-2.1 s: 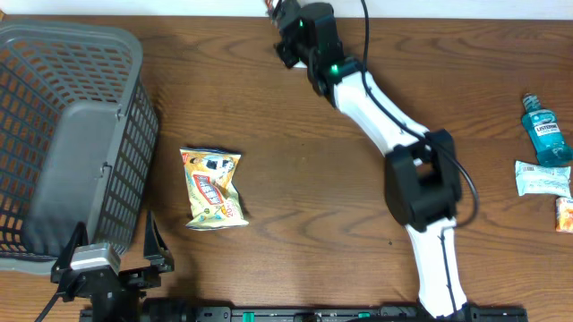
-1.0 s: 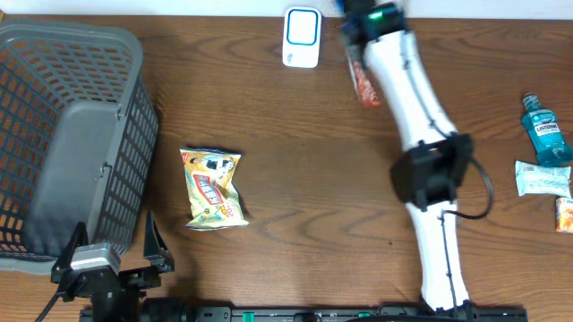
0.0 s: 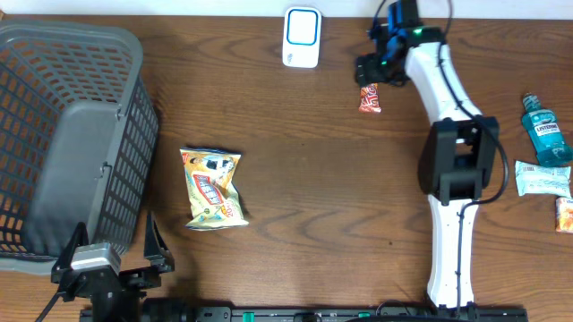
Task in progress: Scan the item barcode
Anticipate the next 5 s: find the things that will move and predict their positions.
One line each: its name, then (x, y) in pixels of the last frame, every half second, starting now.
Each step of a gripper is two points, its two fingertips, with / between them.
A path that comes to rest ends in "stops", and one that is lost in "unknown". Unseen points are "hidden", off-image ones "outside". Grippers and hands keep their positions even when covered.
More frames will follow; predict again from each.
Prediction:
red candy bar: (369, 80) (381, 83) (433, 95) (516, 118) (528, 128) stops
yellow snack bag: (212, 189) (212, 189) (212, 189) (212, 189) (212, 189) (212, 189) (212, 189) (212, 189) (238, 184) (273, 159) (279, 164)
robot's right gripper: (355, 74)/(386, 70) (358, 82)/(380, 81) (440, 98)/(440, 98) (528, 126)/(533, 128) (506, 60)/(543, 85) (350, 95)/(352, 96) (233, 157)/(233, 157) (207, 196)/(207, 196) (239, 208)/(239, 208) (276, 144)/(276, 144) (275, 156)/(275, 156)

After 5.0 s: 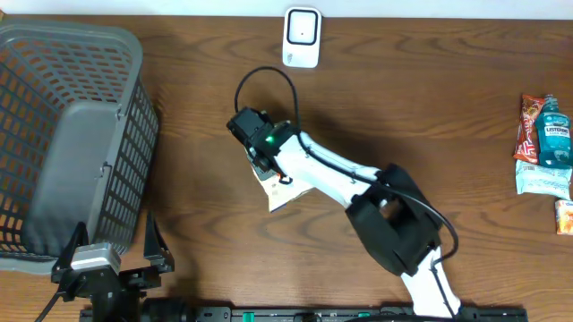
yellow snack bag: (278, 164) (284, 172) (286, 174) (291, 181) (285, 180) (296, 174) (275, 199) (253, 223) (246, 233) stops
robot's right gripper: (275, 156)/(275, 156) (280, 158)/(280, 158) (296, 187)/(296, 187) (285, 187)/(302, 179) (248, 197)/(282, 173) (283, 197)/(302, 189) (276, 193)/(276, 193) (266, 196)/(266, 196) (273, 201)/(284, 192) (245, 246)/(257, 207) (239, 248)/(251, 206)

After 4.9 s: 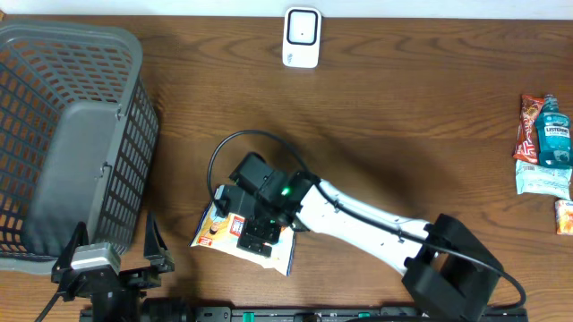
yellow snack bag: (246, 233) (246, 233) (247, 233) (278, 199) (310, 167) (338, 161) (348, 159) (336, 149) (309, 119) (295, 93) (304, 72)
robot's right gripper: (243, 247)/(254, 205) (229, 252)/(245, 210) (236, 230)/(237, 228) (262, 196)/(262, 196) (297, 155)/(297, 155) (323, 148)/(323, 149) (333, 146)/(333, 146) (330, 133)/(331, 133) (285, 107)/(285, 107) (280, 37)/(281, 36) (280, 12)/(281, 12)

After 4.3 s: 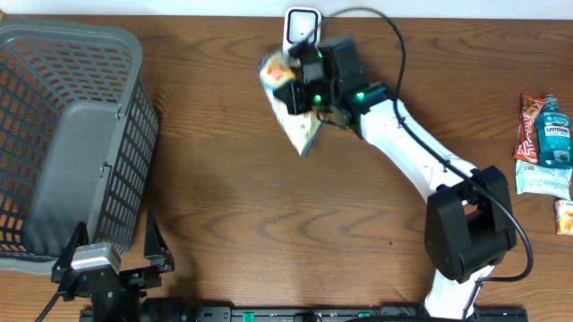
yellow snack bag: (292, 101) (300, 80) (309, 60) (348, 48) (487, 73) (513, 104) (523, 116) stops
robot's left gripper: (85, 221)/(149, 211) (85, 221)/(149, 211) (85, 221)/(149, 211) (85, 221)/(149, 211) (85, 221)/(149, 211) (85, 221)/(149, 211) (68, 225)/(133, 208) (115, 185)/(178, 190) (148, 179)/(200, 187) (166, 196)/(212, 201) (176, 229)/(218, 232)
robot's right gripper: (278, 84)/(279, 84) (279, 9)/(280, 9) (282, 6)/(283, 6) (350, 27)/(351, 27) (500, 74)/(501, 74) (515, 101)/(551, 123) outside outside/(538, 10) (472, 16)/(536, 41) (473, 37)/(538, 59) (471, 39)/(535, 60)

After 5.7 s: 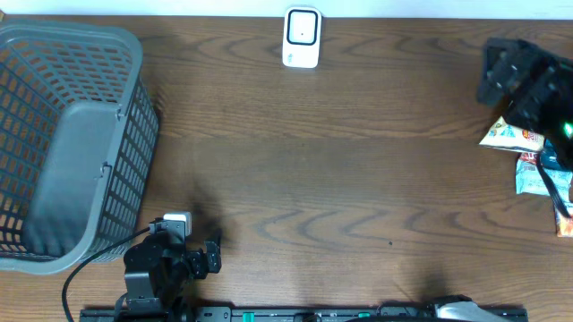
robot's left gripper: (176, 229)/(218, 233) (176, 230)/(218, 233) (176, 230)/(218, 233) (176, 230)/(218, 233) (176, 230)/(218, 233) (176, 230)/(218, 233) (176, 230)/(218, 233) (176, 228)/(217, 231) (172, 183)/(218, 194) (179, 179)/(223, 192) (170, 180)/(216, 188)
robot's right gripper: (501, 47)/(568, 73) (512, 123)/(567, 145) (473, 165)/(511, 179) (444, 170)/(478, 183) (433, 176)/(472, 188) (413, 180)/(458, 183) (406, 182)/(450, 182) stops

